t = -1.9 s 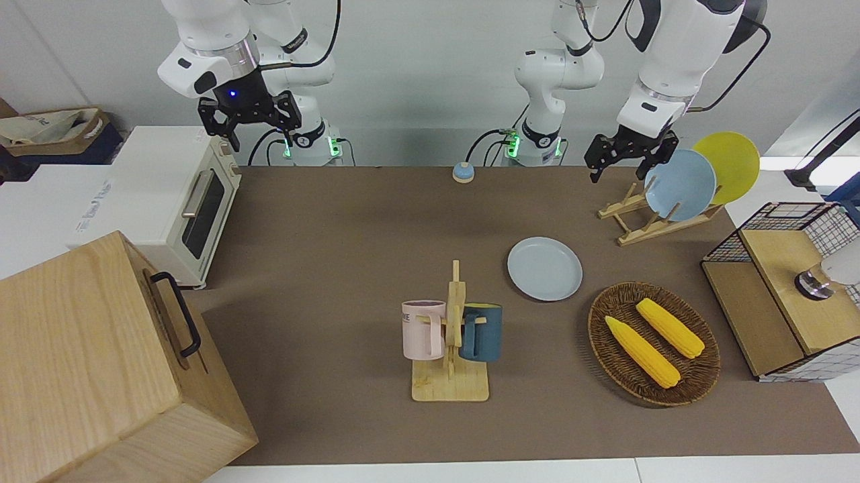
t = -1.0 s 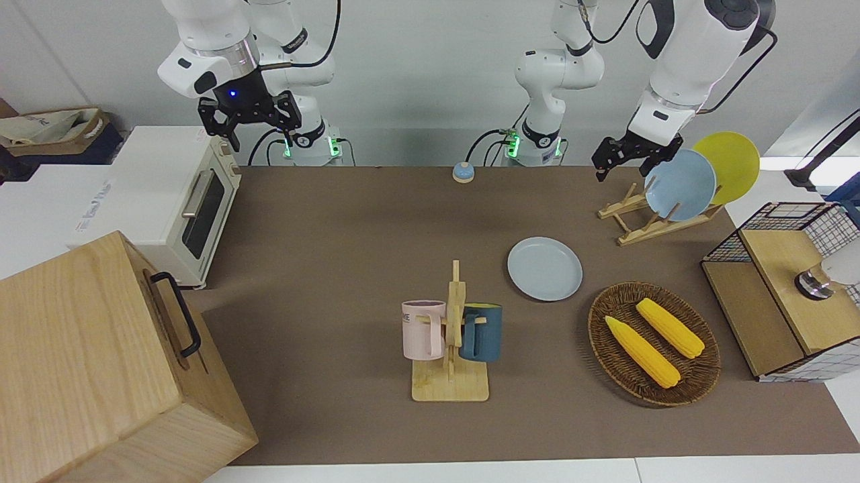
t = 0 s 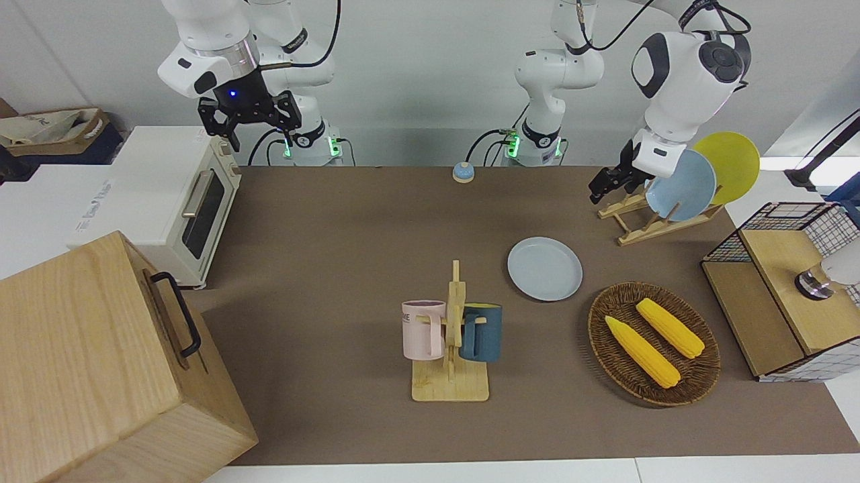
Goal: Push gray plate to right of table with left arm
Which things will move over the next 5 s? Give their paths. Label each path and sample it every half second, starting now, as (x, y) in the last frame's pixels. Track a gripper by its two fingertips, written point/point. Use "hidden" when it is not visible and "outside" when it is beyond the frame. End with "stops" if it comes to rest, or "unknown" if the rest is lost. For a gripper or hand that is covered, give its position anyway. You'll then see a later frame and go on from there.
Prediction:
gray plate: (544, 268) (544, 268) (544, 268) (544, 268) (544, 268) (544, 268) (544, 268) (544, 268) (541, 268) (517, 266) (490, 261)
right gripper: (594, 203)/(623, 196) (578, 214)/(599, 210) (562, 225)/(575, 223) (547, 235)/(552, 237) (551, 243)/(554, 245) (553, 247)/(556, 248) (554, 249)/(557, 251) (555, 251)/(558, 252) (553, 249)/(556, 250) (529, 246)/(532, 247) (503, 242)/(506, 242)

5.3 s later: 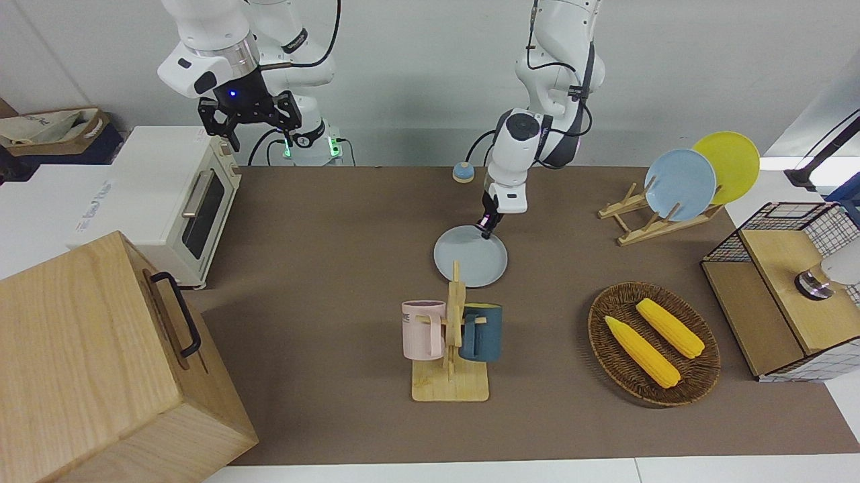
gray plate: (470, 256) (436, 254) (403, 252) (370, 249) (361, 247) (352, 245) stops
right gripper: (484, 237)/(486, 237) (451, 235)/(454, 235) (419, 233)/(421, 233) (388, 231)/(390, 231) (379, 230)/(381, 230) (370, 230)/(373, 228) (362, 231)/(378, 220) (367, 234)/(394, 216) (395, 229)/(429, 215) (438, 218)/(479, 207) (492, 199)/(535, 190)

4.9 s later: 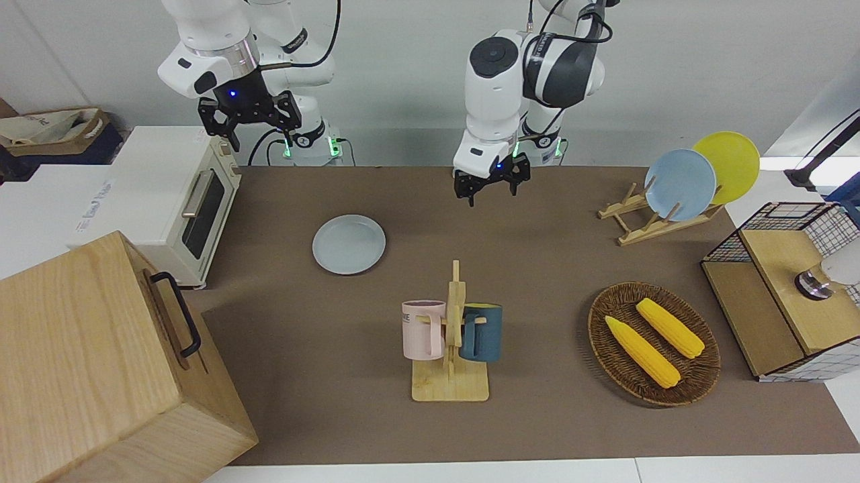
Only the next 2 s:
right gripper: (472, 207)/(515, 196) (547, 179)/(592, 174) (607, 142)/(653, 141) (614, 131)/(658, 130) (604, 148)/(647, 145)

